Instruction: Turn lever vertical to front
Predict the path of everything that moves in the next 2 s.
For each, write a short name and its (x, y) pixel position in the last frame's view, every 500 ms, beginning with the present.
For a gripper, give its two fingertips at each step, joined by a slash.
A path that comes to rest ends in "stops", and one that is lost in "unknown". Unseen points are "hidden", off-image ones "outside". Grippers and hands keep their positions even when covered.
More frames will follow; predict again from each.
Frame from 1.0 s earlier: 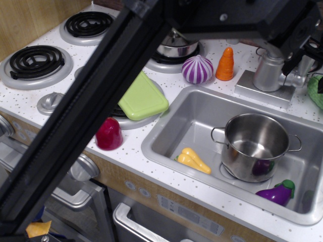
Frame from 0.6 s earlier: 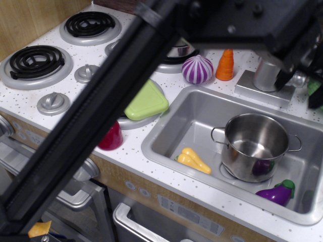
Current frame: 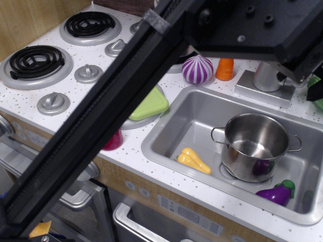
black robot gripper: (279, 80)/(308, 99) (288, 67)/(313, 77) (295, 60)/(317, 68) (297, 57)/(318, 67) (290, 81)/(309, 88)

